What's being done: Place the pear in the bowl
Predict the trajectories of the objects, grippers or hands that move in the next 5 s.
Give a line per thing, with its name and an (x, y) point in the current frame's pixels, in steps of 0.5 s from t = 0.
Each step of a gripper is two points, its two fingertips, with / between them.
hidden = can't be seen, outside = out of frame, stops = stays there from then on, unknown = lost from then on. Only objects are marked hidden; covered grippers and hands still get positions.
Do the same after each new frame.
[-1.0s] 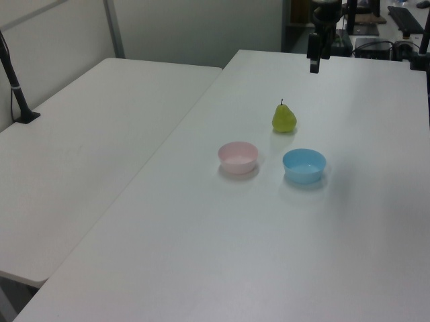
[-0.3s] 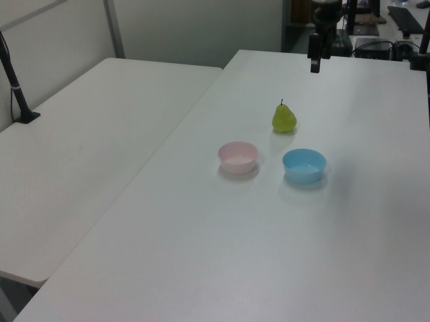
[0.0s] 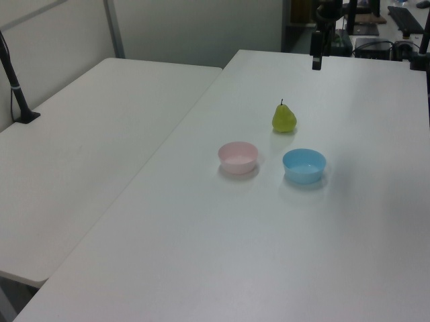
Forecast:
green pear: (284, 119) (284, 119) (284, 119) (284, 119) (284, 119) (283, 113) (285, 87) (274, 87) (253, 108) (239, 130) (235, 146)
gripper: (325, 56)/(317, 69) (314, 58)/(306, 70) (298, 75)/(289, 88) (290, 100)/(283, 114) (288, 110)/(281, 125) (287, 114)/(282, 126) (291, 83)/(285, 95) (278, 85)/(272, 97) (253, 105)/(247, 119) (238, 131)/(232, 145) (239, 143)/(233, 157)

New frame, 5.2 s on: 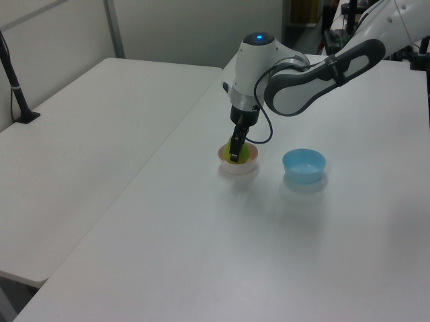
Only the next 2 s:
gripper: (240, 146)/(234, 160) (241, 147)/(235, 163) (243, 121)/(234, 138) (291, 66)/(281, 81) unknown

